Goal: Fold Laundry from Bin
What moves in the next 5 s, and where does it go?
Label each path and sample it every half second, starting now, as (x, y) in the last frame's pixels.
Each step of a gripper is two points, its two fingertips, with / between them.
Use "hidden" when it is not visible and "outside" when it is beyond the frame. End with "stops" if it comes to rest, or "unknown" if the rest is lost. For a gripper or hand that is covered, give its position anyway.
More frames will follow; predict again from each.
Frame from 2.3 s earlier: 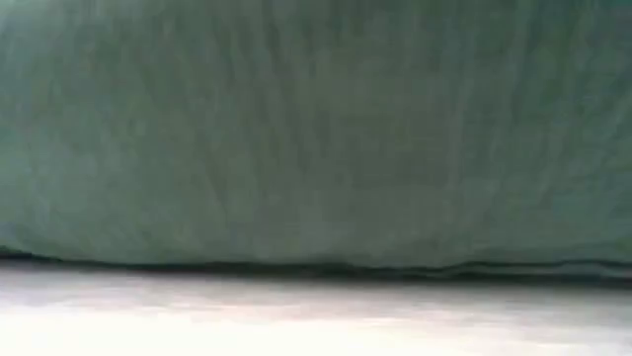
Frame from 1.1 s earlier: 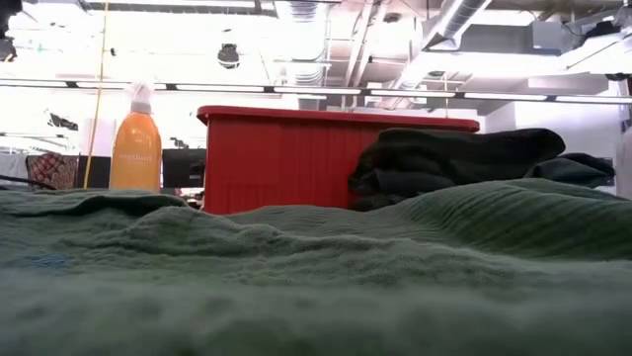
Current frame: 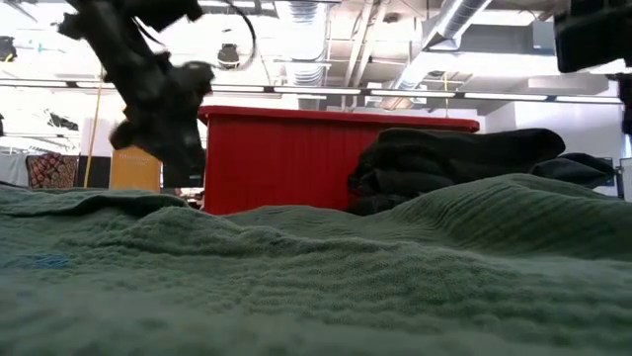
green crinkled garment: (316, 273) (316, 273) (316, 273) (317, 271) (322, 259) (330, 237) (339, 222) (344, 211) (334, 220) (326, 234) (320, 256)
robot's left gripper: (199, 159)/(211, 151) (201, 231)/(212, 229) (210, 232)/(211, 231) (197, 229)/(197, 229) (184, 157)/(184, 157) (190, 124)/(190, 124) (186, 101)/(186, 101) (137, 83)/(137, 83) (26, 68)/(26, 68) outside (53, 94)/(45, 74)
robot's right gripper: outside (605, 157)/(615, 168) (577, 197)/(591, 208) (557, 207)/(558, 208) (561, 150)/(562, 150) (576, 98)/(576, 99) (601, 66)/(601, 67) outside outside outside outside

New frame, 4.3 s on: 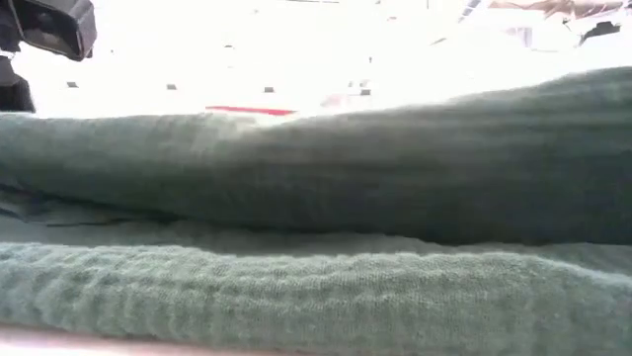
green crinkled garment: (328, 225) (322, 247) (316, 269) (321, 252) (324, 240) (326, 235) (326, 235) (326, 235) (327, 235) (336, 234) (355, 226)
robot's left gripper: outside outside (98, 129)/(94, 114) (104, 223)/(104, 223) (111, 214)/(111, 214) (189, 121)/(189, 121) (264, 53)/(265, 27) (271, 94)/(273, 62) (278, 143)/(282, 115) (311, 120)/(315, 91) (402, 181)/(418, 159)
robot's right gripper: outside outside outside outside (617, 187)/(623, 189) outside outside outside outside outside outside

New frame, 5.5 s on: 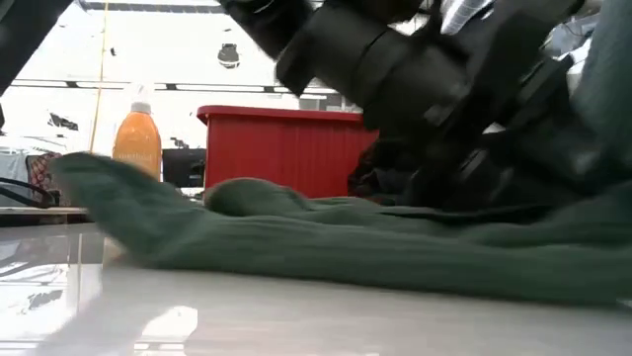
green crinkled garment: (405, 232) (442, 216) (457, 200) (419, 193) (392, 211) (391, 223) (398, 221) (434, 211) (470, 201) (512, 198) (509, 211)
robot's left gripper: (593, 197)/outside outside (303, 22)/(307, 13) outside outside outside (396, 27)/(408, 2) (372, 70)/(386, 41) (378, 199)/(400, 179) (591, 193)/outside (529, 145)/(565, 120)
robot's right gripper: outside outside outside (315, 18)/(318, 22) (289, 45)/(311, 72) outside/(523, 4) outside outside (627, 108)/(629, 112) outside outside

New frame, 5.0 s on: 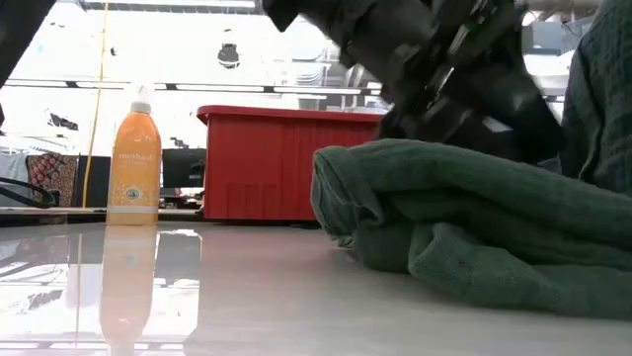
green crinkled garment: (509, 211) (496, 193) (519, 198) (531, 192) (532, 181) (530, 175) (527, 173) (522, 174) (517, 175) stops
robot's left gripper: (529, 145)/(565, 120) (578, 114)/(610, 99) outside (426, 90)/(433, 80) (298, 65)/(301, 52) (334, 39)/(337, 15) outside (482, 151)/(493, 128) (429, 46)/(440, 18) (388, 31)/outside (319, 143)/(354, 70)
robot's right gripper: outside outside outside outside (517, 52)/(517, 75) outside outside outside outside outside outside

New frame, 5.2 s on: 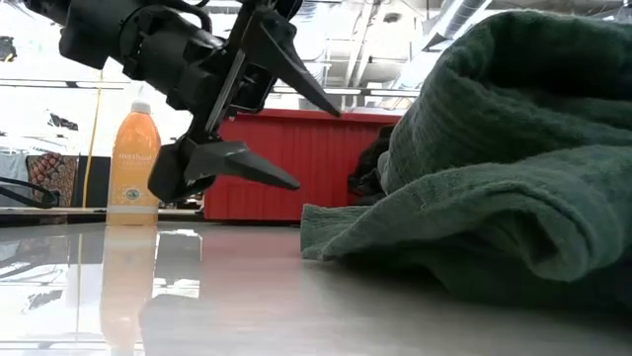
green crinkled garment: (516, 175) (516, 182) (516, 189) (542, 190) (527, 136) (500, 69) (466, 24) (453, 74) (465, 110) (464, 119) (462, 116)
robot's left gripper: (309, 160)/(346, 93) (371, 221)/(413, 147) (388, 223)/(442, 158) (528, 263)/(608, 174) (569, 220)/(577, 212) (532, 70)/(538, 61) (428, 1)/outside (405, 80)/(409, 75) (410, 98)/(416, 89) (385, 82)/(396, 65) (438, 21)/(447, 5)
robot's right gripper: outside outside outside (621, 215)/outside outside (557, 4)/(558, 14) outside (477, 81)/(479, 84) (490, 134)/(492, 135) (496, 141)/(498, 142) (486, 128)/(488, 130)

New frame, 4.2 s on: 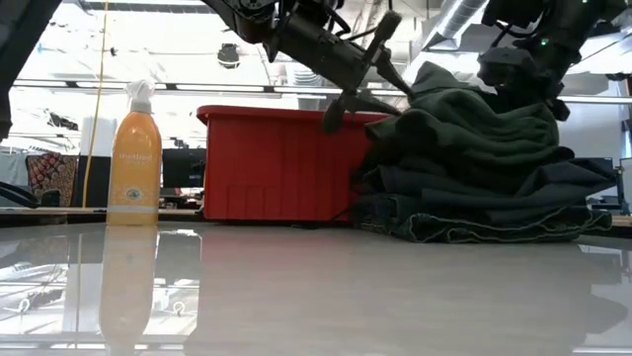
green crinkled garment: (466, 121) (463, 117) (461, 114) (456, 126) (462, 121) (462, 127) (464, 129) (464, 129) (464, 134) stops
robot's left gripper: (406, 101)/(416, 86) outside (438, 34)/(446, 24) (428, 100)/(436, 95) (421, 103)/(429, 97) (423, 111)/(432, 104) (411, 103)/(420, 98) (413, 43)/(420, 37) (421, 112)/(429, 107) (407, 160)/(416, 157) (409, 112)/(418, 108)
robot's right gripper: (497, 143)/(499, 145) (493, 138)/(495, 139) (483, 127)/(486, 129) (479, 122)/(483, 126) (478, 48)/(484, 67) (442, 81)/(445, 94) (441, 147)/(450, 156) (438, 150)/(447, 160) (436, 147)/(445, 156) (436, 147)/(445, 157) (427, 111)/(434, 123)

